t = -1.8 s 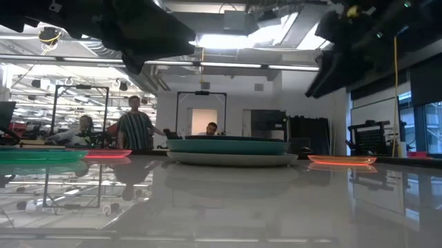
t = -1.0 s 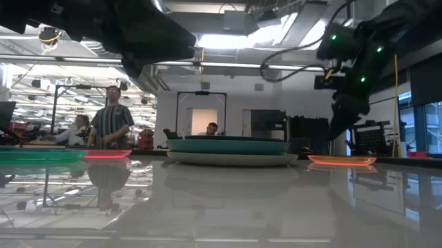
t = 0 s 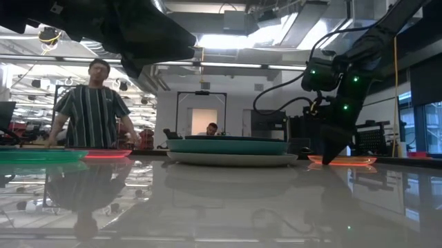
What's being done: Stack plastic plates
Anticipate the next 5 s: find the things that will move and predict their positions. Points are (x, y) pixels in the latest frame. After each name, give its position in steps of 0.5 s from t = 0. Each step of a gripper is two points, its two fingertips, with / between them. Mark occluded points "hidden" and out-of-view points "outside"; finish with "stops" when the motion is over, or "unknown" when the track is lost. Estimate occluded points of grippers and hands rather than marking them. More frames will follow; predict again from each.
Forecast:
translucent orange plate: (342, 160) (335, 159) (322, 156) (307, 129) (277, 108) (249, 110) hidden hidden hidden hidden hidden
robot's left gripper: (194, 54)/(195, 44) (193, 52)/(194, 42) (193, 52)/(194, 42) (193, 52)/(194, 42) (193, 52)/(194, 42) (193, 52)/(194, 42) (193, 52)/(194, 42) (190, 57)/(190, 48) (151, 84)/(151, 79) (70, 125)/(74, 126) (56, 148)/(60, 152)
robot's right gripper: (328, 165)/(329, 161) (326, 163)/(326, 163) (322, 154)/(322, 154) (310, 120)/(310, 120) (291, 94)/(291, 94) (258, 94)/(258, 94) (251, 112)/(250, 112) (270, 106)/(264, 107) (324, 117)/(311, 119) (321, 111)/(309, 112) (316, 114)/(306, 114)

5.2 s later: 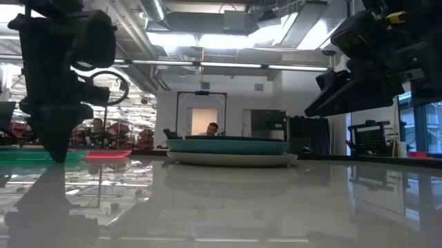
translucent green plate: (39, 156) (46, 154) (96, 126) (152, 123) (209, 119) (234, 123) hidden hidden hidden hidden hidden
translucent pink plate: (99, 153) (99, 153) (99, 153) (99, 153) (99, 153) (99, 153) (99, 153) (99, 153) (99, 153) (99, 153) (120, 145)
robot's left gripper: (56, 157)/(60, 160) (67, 155)/(67, 155) (108, 110)/(108, 111) (182, 67)/(182, 67) (232, 89)/(232, 89) (233, 110)/(235, 110) (196, 99)/(199, 99) (122, 125)/(126, 130) (108, 145)/(112, 150) (104, 154)/(108, 158) (129, 141)/(129, 141)
robot's right gripper: (316, 114)/(306, 114) (316, 114)/(306, 114) (317, 115)/(306, 115) (316, 115)/(306, 114) (317, 116)/(307, 116) (319, 119)/(308, 118) (321, 122)/(310, 121) stops

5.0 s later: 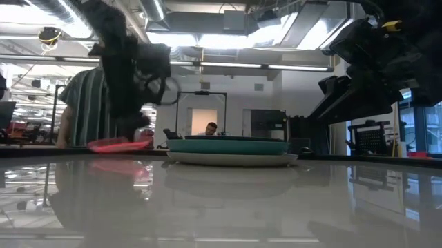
translucent pink plate: (120, 145) (189, 110) (216, 111) (226, 120) (229, 125) hidden hidden hidden hidden hidden hidden
robot's left gripper: (129, 141)/(129, 141) (191, 100)/(191, 100) (219, 86)/(219, 86) (224, 108)/(224, 108) (224, 103)/(226, 103) (213, 85)/(213, 84) (176, 74)/(176, 72) (148, 70)/(147, 67) (132, 83)/(131, 81) (130, 75)/(129, 72) (131, 76)/(129, 73)
robot's right gripper: (318, 123)/(309, 122) (317, 123)/(308, 122) (317, 123)/(308, 122) (317, 123)/(308, 122) (312, 122)/(305, 121) (312, 122)/(305, 121) (310, 118)/(303, 117) (308, 112)/(300, 111) (307, 108)/(298, 109) (309, 93)/(304, 96) (338, 93)/(335, 97)

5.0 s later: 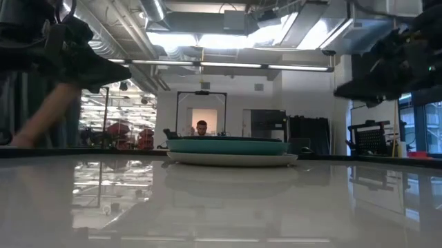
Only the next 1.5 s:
robot's right gripper: (338, 93)/(335, 97) (351, 67)/(350, 68) stops

